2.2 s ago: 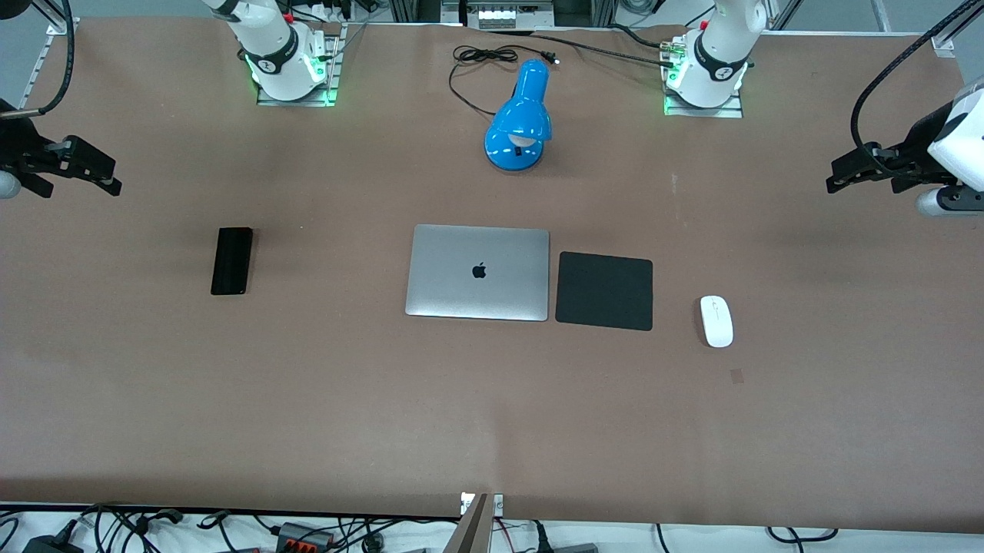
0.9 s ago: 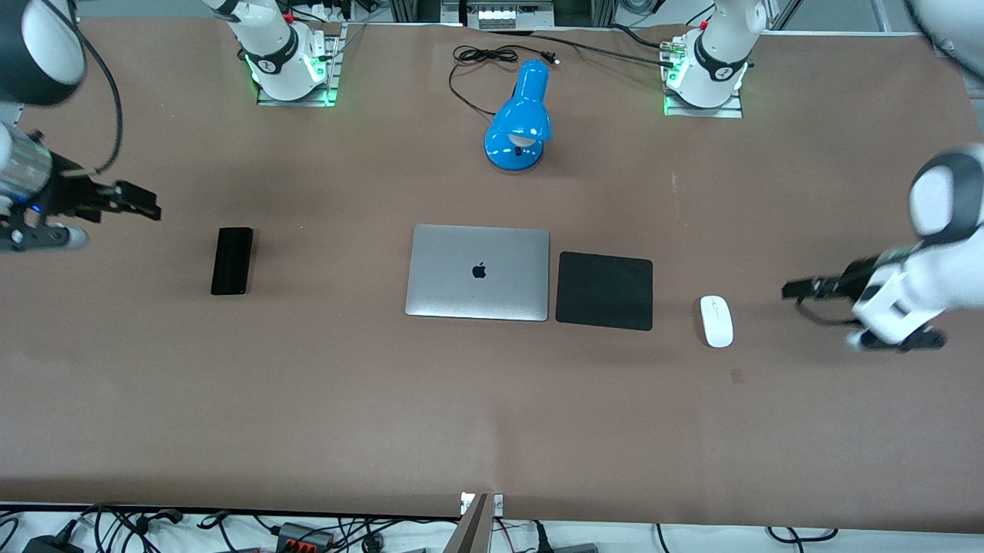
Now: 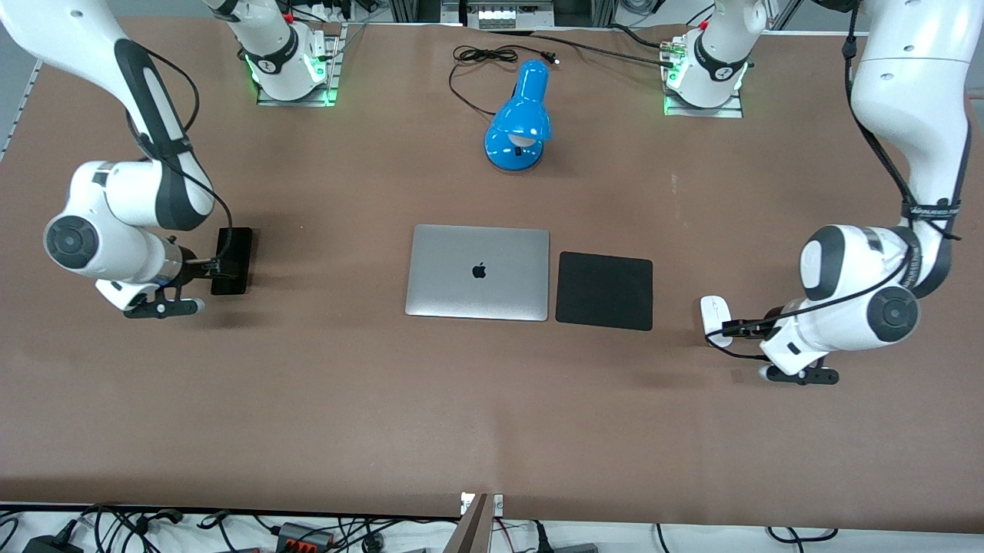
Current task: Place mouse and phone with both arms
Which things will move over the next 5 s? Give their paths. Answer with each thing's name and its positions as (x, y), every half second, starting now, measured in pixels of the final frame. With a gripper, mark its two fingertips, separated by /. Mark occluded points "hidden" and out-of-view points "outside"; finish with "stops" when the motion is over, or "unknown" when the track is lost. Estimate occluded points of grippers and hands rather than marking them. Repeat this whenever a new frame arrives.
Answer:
white computer mouse: (716, 321) (716, 321) (716, 321) (716, 321) (716, 321) (716, 321) (671, 307) (623, 290) (615, 293) stops
robot's left gripper: (725, 332)/(767, 334) (709, 329)/(751, 334) (704, 327)/(745, 330) (699, 323)/(739, 326) (699, 323)/(733, 325) (702, 325)/(729, 327) (656, 310)/(684, 312) (608, 292)/(635, 295) (599, 294)/(625, 297) (600, 296)/(626, 299) (599, 298)/(634, 301)
robot's right gripper: (190, 277)/(232, 274) (199, 273)/(239, 273) (207, 271)/(245, 272) (210, 270)/(248, 271) (213, 266)/(251, 267) (215, 265)/(252, 266) stops

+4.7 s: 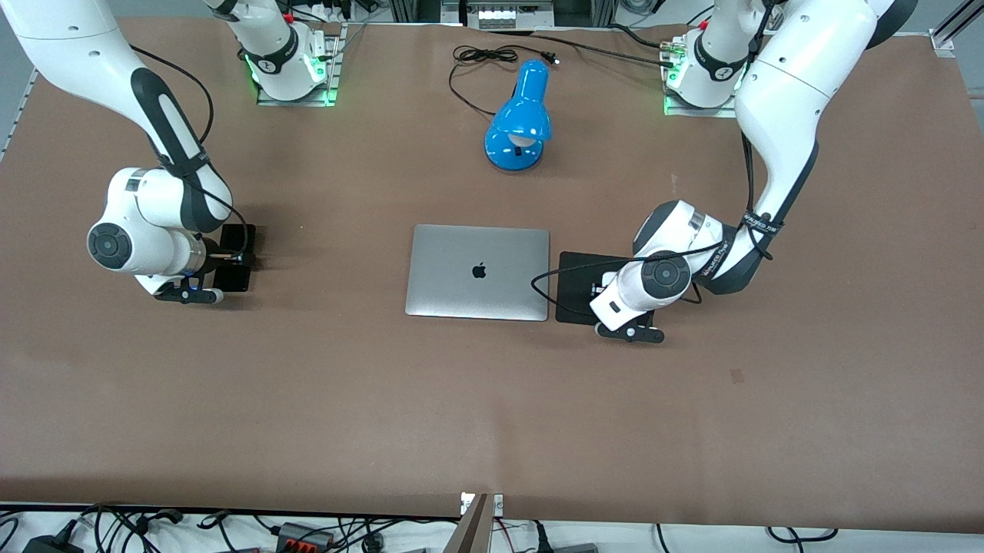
black phone: (235, 258) (256, 269) (326, 270) (354, 274) (377, 275) stops
robot's left gripper: (600, 297)/(629, 300) (600, 300)/(638, 303) (651, 287)/(698, 286) (756, 210)/(815, 204) (761, 204)/(819, 198) (748, 203)/(805, 197) (798, 217)/(849, 208) (796, 193)/(851, 186) (802, 198)/(858, 192) (811, 197)/(870, 195) (811, 196)/(871, 194)
robot's right gripper: (220, 259)/(250, 261) (244, 272)/(276, 271) (309, 272)/(341, 273) (346, 271)/(377, 277) (357, 276)/(388, 281) (366, 272)/(400, 275) (346, 274)/(388, 278) (259, 275)/(312, 277) (171, 266)/(227, 271) (56, 263)/(118, 270) (32, 255)/(96, 259)

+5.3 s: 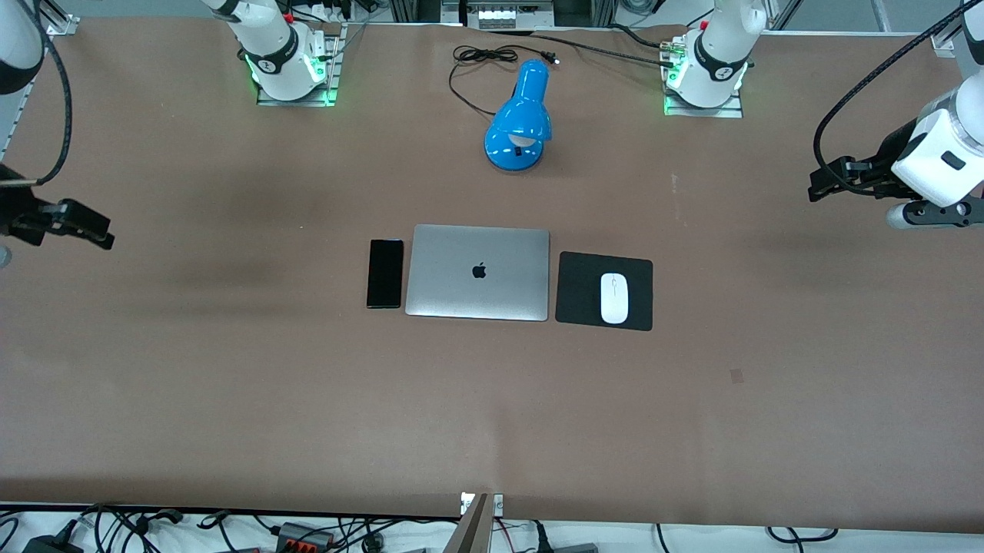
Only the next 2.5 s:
robot's right gripper: (42, 239)/(106, 243) (61, 211)/(121, 213) (61, 199)/(121, 202) stops

